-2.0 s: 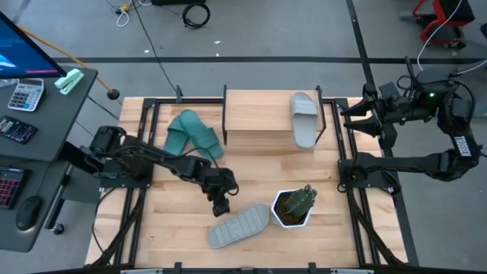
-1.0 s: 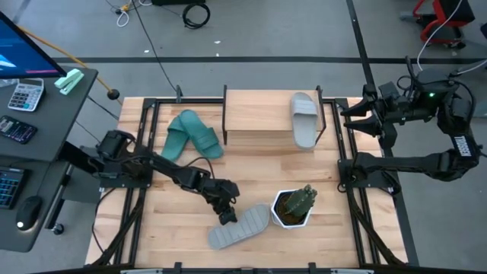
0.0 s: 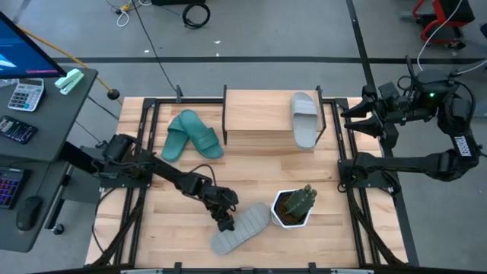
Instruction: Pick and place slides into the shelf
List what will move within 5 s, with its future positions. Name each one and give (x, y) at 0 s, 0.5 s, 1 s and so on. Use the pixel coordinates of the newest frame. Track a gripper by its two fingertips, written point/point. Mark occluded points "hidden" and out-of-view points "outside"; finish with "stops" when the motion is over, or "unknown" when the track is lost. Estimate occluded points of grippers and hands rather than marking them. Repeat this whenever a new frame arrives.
grey slide sandal: (240, 229) (243, 234) (235, 224) (232, 167) (221, 90) (231, 69) (240, 82) (240, 78) (241, 77) (246, 76) (249, 74)
robot's left gripper: (230, 224)/(233, 231) (237, 235)/(239, 237) (229, 225)/(230, 228) (231, 170)/(232, 172) (224, 102)/(226, 105) (231, 79)/(236, 83) (229, 82)/(231, 86) (230, 76)/(231, 80) (232, 73)/(232, 77) (236, 71)/(237, 74) (240, 70)/(240, 74)
robot's right gripper: (343, 126)/(339, 115) (343, 126)/(339, 115) (343, 126)/(339, 116) (343, 127)/(339, 116) (342, 120)/(338, 110) (318, 96)/(317, 83) (308, 82)/(310, 70) (285, 76)/(283, 79) (285, 88)/(287, 93) (276, 80)/(280, 89) (271, 75)/(273, 82)

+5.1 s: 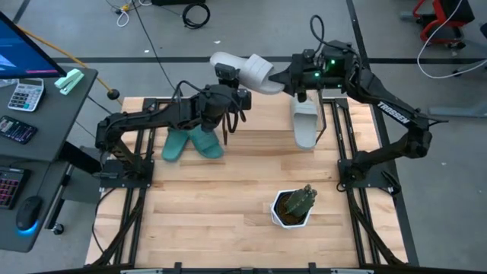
grey slide sandal: (249, 74) (249, 70) (259, 73) (275, 81) (282, 100) (280, 125) (276, 139) (274, 141) (275, 141) (276, 132) (277, 109)
robot's left gripper: (239, 69)/(240, 73) (239, 68)/(240, 74) (241, 68)/(243, 81) (232, 68)/(238, 83) (235, 87)/(237, 102) (239, 113)/(236, 121) (249, 133)/(249, 139) (253, 138)/(253, 144) (254, 139)/(254, 141) (254, 136)/(254, 138) (259, 109)/(260, 110)
robot's right gripper: (268, 78)/(271, 85) (268, 82)/(268, 83) (280, 71)/(280, 72) (301, 93)/(302, 92) (305, 102)/(305, 101) (304, 124)/(304, 122) (298, 135)/(297, 134) (296, 135)/(296, 133) (298, 137)/(297, 135) (304, 139)/(301, 130) (316, 120)/(318, 109)

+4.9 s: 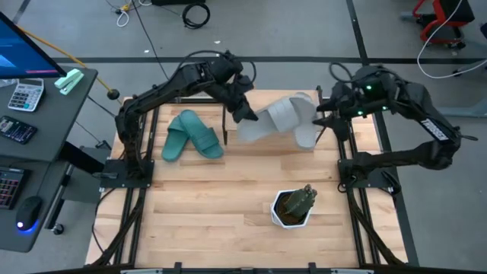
grey slide sandal: (276, 119) (281, 70) (288, 88) (286, 98) (284, 107) (281, 113) (277, 114) (273, 115) (273, 115) (274, 114) (283, 121)
robot's left gripper: (256, 116)/(257, 117) (266, 83)/(268, 83) (276, 99)/(278, 100) (288, 105)/(290, 105) (283, 115)/(284, 113) (268, 121)/(269, 121) (263, 126)/(264, 125) (264, 128)/(266, 127) (268, 127)/(270, 126) (268, 130)/(269, 129) (277, 133)/(279, 132)
robot's right gripper: (312, 124)/(313, 112) (327, 114)/(330, 103) (332, 111)/(336, 101) (334, 114)/(338, 103) (336, 117)/(340, 106) (332, 115)/(337, 104) (331, 113)/(335, 103) (330, 113)/(335, 103) (330, 114)/(334, 104) stops

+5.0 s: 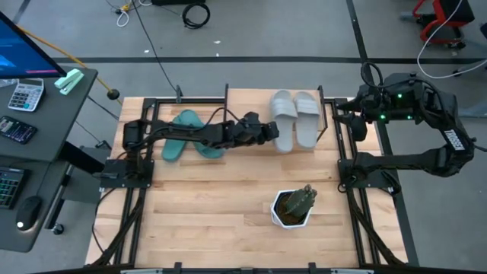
grey slide sandal: (283, 121) (285, 124) (284, 122) (283, 118) (286, 119) (286, 121) (284, 121) (285, 112) (284, 110) (280, 114) (280, 114)
robot's left gripper: (277, 133)/(279, 132) (279, 134)/(281, 134) (277, 132)/(279, 132) (276, 129)/(278, 129) (279, 130)/(281, 130) (279, 132)/(280, 132) (275, 131)/(277, 130) (277, 122)/(279, 122) (274, 122)/(275, 121) (275, 126)/(276, 125) (275, 126)/(276, 125)

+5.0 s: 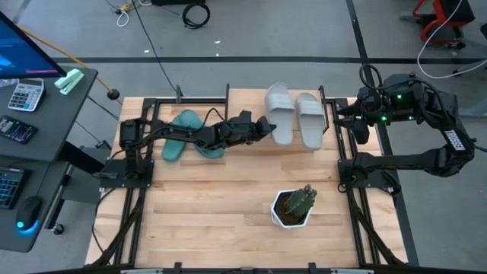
grey slide sandal: (280, 114) (283, 113) (286, 115) (287, 117) stops
robot's left gripper: (275, 126)/(276, 125) (278, 126)/(279, 125) (280, 128)/(281, 127) (281, 130)/(282, 129) (282, 133)/(283, 133) (281, 132)/(282, 132) stops

